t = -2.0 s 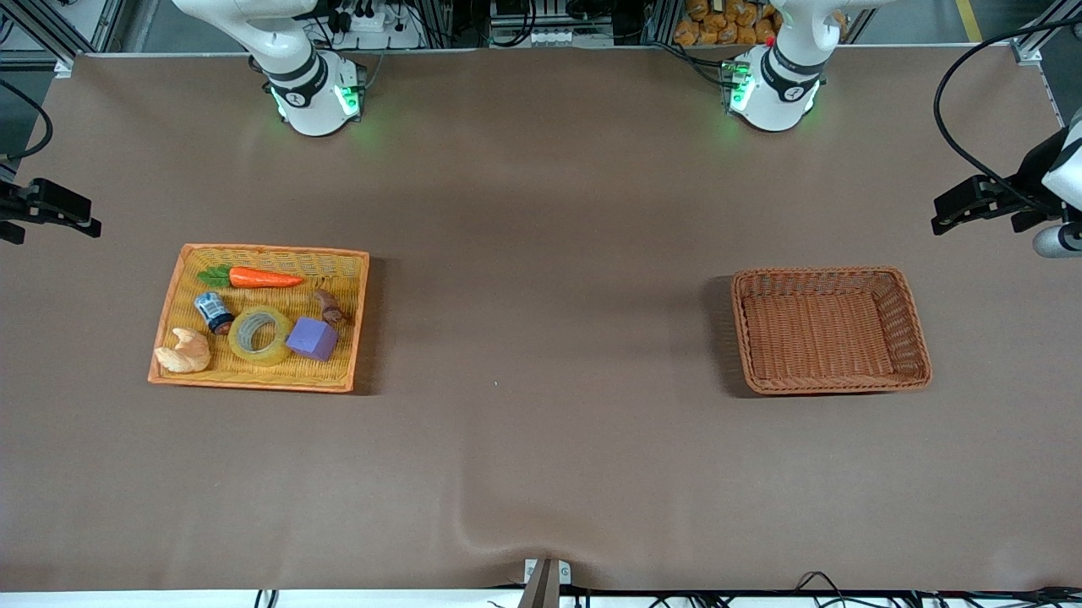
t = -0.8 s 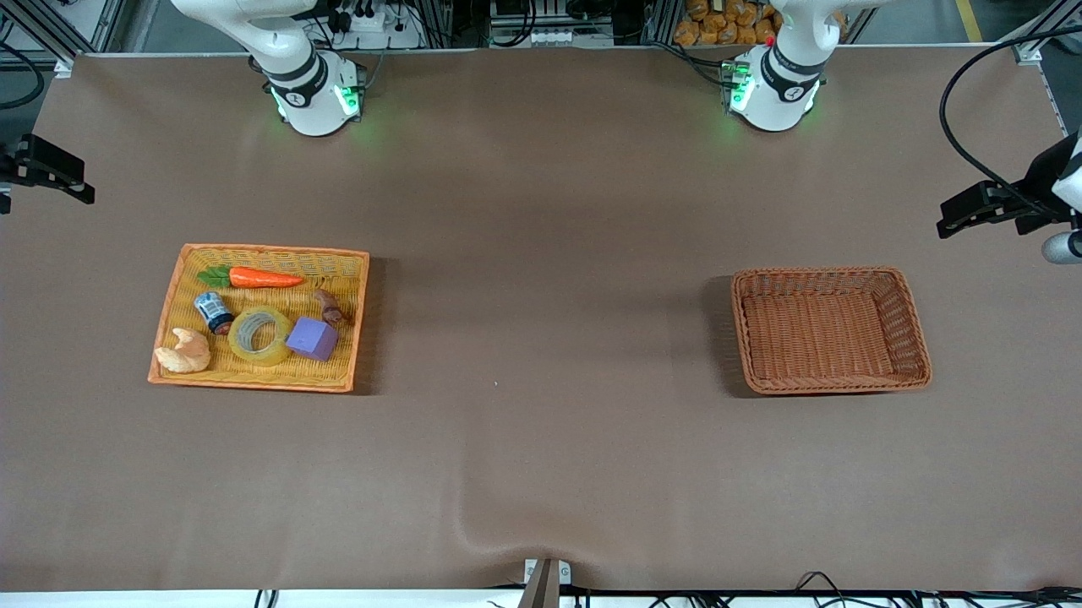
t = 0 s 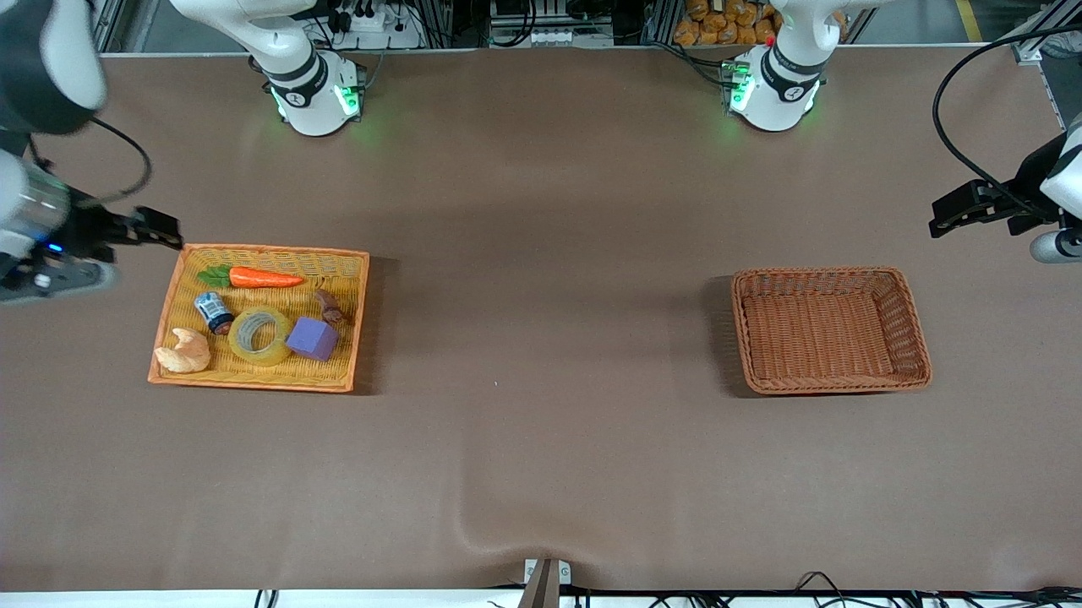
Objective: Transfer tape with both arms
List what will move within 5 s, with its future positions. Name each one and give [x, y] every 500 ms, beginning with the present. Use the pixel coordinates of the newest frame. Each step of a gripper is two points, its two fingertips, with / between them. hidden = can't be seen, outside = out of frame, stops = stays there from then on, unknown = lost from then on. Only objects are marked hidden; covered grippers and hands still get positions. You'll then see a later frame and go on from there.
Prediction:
yellow tape roll: [260, 336] [260, 336] [260, 336] [260, 336] [260, 336] [253, 335] [255, 329] [373, 325] [540, 320] [563, 317] [563, 317]
robot's left gripper: [935, 232]/[1007, 228] [934, 232]/[1006, 228] [931, 231]/[1003, 229] [931, 232]/[1004, 229] [928, 235]/[1000, 232] [926, 237]/[997, 234] [925, 238]/[996, 236] [924, 239]/[995, 236] [925, 240]/[995, 238] [919, 247]/[989, 245] [811, 280]/[873, 288]
robot's right gripper: [113, 255]/[176, 243] [199, 294]/[251, 282] [242, 297]/[288, 285] [255, 321]/[298, 302] [259, 328]/[291, 311] [269, 323]/[278, 318] [243, 309]/[253, 303] [398, 302]/[409, 298] [562, 312]/[573, 311] [577, 317]/[591, 315] [548, 316]/[596, 312]

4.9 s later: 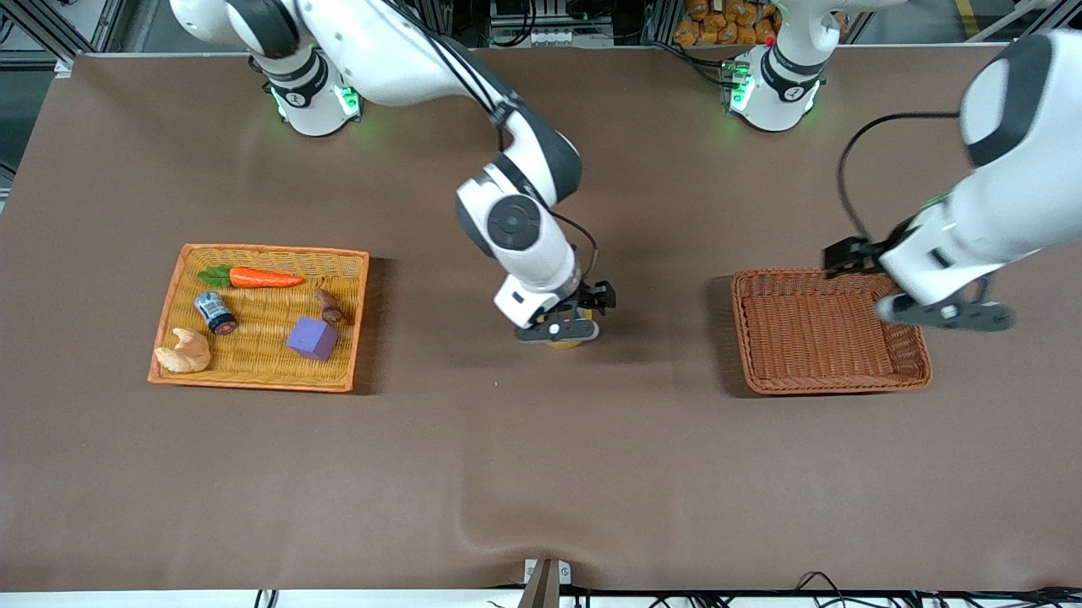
yellow tape roll: [563, 317] [563, 317] [563, 317] [563, 317] [563, 317] [573, 324] [632, 331] [783, 343] [813, 337] stops
robot's left gripper: [827, 275]/[891, 282] [677, 309]/[732, 322] [580, 313]/[626, 324] [574, 320]/[618, 329] [572, 316]/[614, 325] [589, 325]/[601, 328] [645, 337]/[657, 339] [810, 344]/[822, 345] [843, 337]/[853, 337] [840, 345]/[872, 347] [936, 337]/[1003, 343]
robot's right gripper: [555, 314]/[600, 311] [419, 337]/[472, 327] [233, 269]/[293, 263] [97, 220]/[163, 219] [43, 194]/[114, 190] [51, 193]/[122, 188] [51, 201]/[121, 202] [39, 202]/[111, 199] stops

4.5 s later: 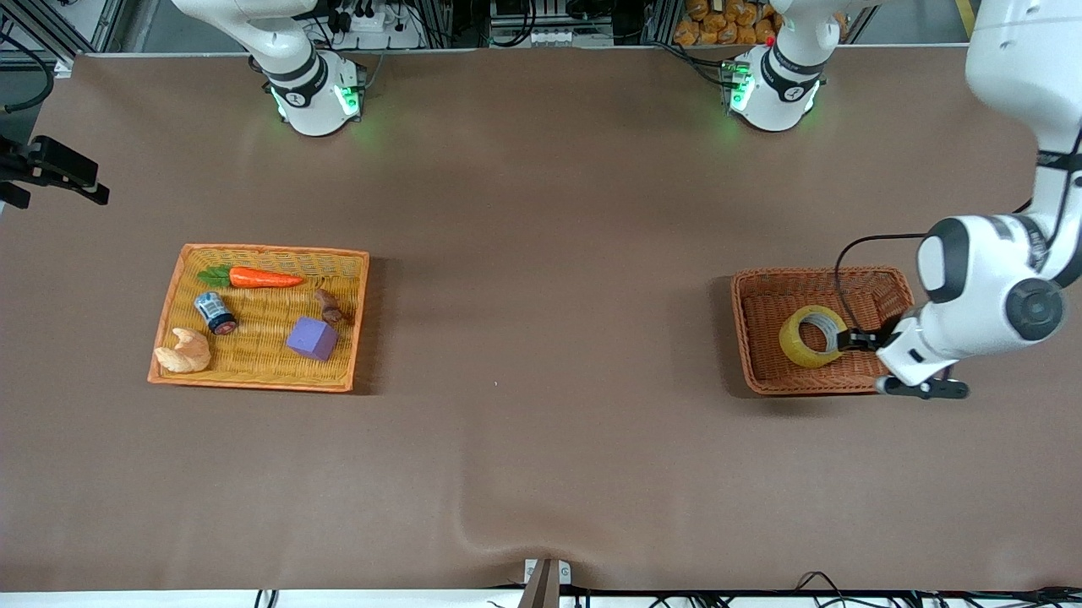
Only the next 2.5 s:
robot's left gripper: [845, 348]/[881, 350] [943, 332]/[1012, 338] [971, 246]/[1049, 249] [965, 198]/[1042, 198] stops
robot's right gripper: [31, 201]/[104, 198] [30, 201]/[103, 197] [22, 202]/[95, 196] [8, 200]/[82, 195] stops

